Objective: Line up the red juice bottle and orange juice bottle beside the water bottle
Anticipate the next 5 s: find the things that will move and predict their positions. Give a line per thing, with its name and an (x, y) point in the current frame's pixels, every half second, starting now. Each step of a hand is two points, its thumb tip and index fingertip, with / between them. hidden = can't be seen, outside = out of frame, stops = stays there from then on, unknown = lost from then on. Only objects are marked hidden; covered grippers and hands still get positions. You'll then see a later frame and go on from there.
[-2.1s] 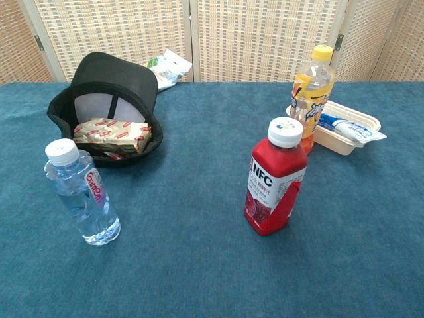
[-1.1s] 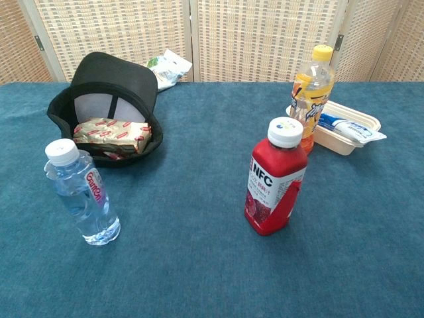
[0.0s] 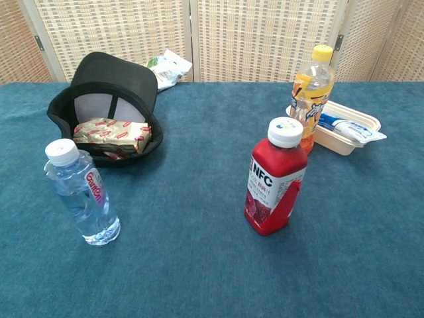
red juice bottle: (274, 178) (274, 178) (274, 178) (274, 178) (258, 168) (214, 171) (174, 182) (163, 186) stops
right robot hand: outside (351, 193)/(313, 117) (292, 192)/(262, 126) (274, 201)/(250, 142) (253, 187)/(245, 131) (206, 192)/(200, 135) (165, 205)/(156, 145) (161, 204)/(146, 134) (192, 183)/(165, 92) (282, 120)/(255, 21) (340, 77)/(334, 3)

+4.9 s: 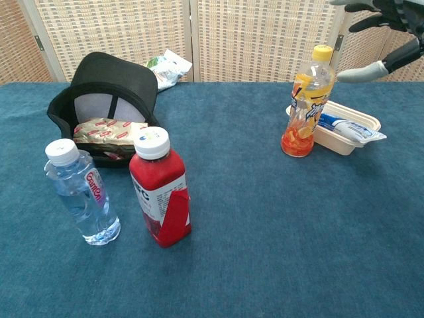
orange juice bottle with yellow cap: (308, 103) (308, 103) (308, 103) (308, 103) (309, 106) (299, 112) (282, 139) (262, 170) (260, 175) (256, 178) (255, 180)
right robot hand: (339, 77)/(330, 1) (340, 81)/(341, 16) (323, 98)/(321, 47) (309, 107)/(315, 62) (301, 103)/(308, 71) (294, 107)/(290, 79) (279, 137)/(260, 110) (260, 171)/(237, 140) (258, 178)/(233, 148) (260, 181)/(226, 142) (288, 150)/(240, 67)

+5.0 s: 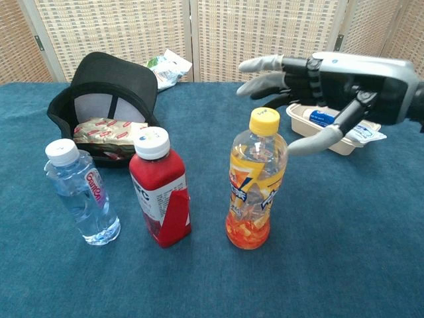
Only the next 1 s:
right robot hand: (288, 150)/(240, 67) (382, 120)/(347, 50) outside

